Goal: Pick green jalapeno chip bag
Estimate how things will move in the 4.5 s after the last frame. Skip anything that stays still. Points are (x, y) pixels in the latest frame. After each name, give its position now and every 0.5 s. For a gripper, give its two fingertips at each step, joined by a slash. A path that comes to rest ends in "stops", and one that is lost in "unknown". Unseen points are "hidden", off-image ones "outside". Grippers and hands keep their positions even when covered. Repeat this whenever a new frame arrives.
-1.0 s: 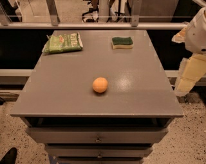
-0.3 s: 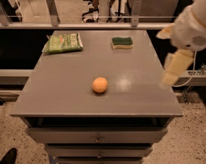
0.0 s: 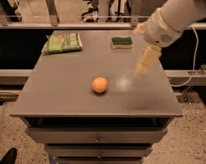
green jalapeno chip bag: (63, 43) (63, 43) (63, 43) (63, 43) (63, 43) (63, 43) (63, 42) (62, 41) (64, 38) (67, 28)
robot gripper with yellow fingers: (138, 76)/(134, 32) (118, 67)/(118, 27) (102, 62)/(106, 25) (84, 56)/(93, 24) (69, 51)/(82, 27) (62, 51)/(76, 30) (62, 47)/(72, 33) (65, 41)/(69, 35) (70, 33)/(72, 30) (74, 23)/(76, 20)

